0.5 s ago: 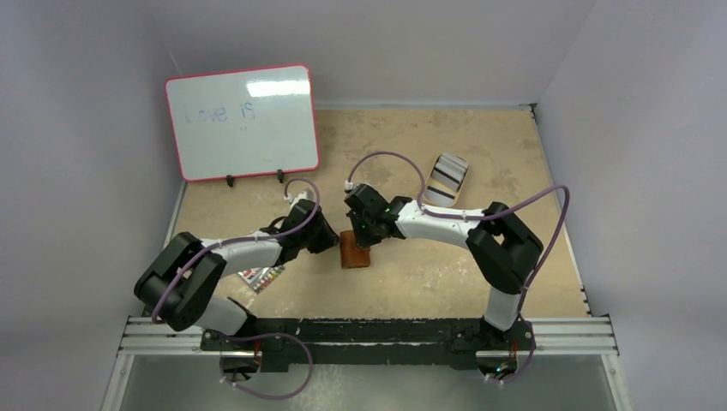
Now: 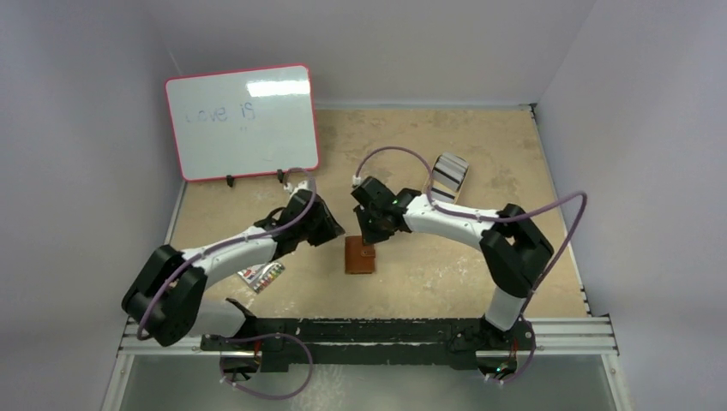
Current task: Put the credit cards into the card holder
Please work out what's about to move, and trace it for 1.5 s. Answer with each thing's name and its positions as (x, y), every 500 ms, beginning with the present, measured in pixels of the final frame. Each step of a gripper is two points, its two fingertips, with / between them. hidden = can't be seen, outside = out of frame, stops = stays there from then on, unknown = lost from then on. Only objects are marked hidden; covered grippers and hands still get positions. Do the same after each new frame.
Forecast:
robot's left gripper: (336, 233)/(342, 230) (291, 182)/(312, 178) (280, 200)/(301, 197) (276, 200)/(298, 197)
robot's right gripper: (365, 241)/(368, 240) (375, 191)/(406, 187) (396, 196)/(425, 196) (389, 200)/(419, 200)

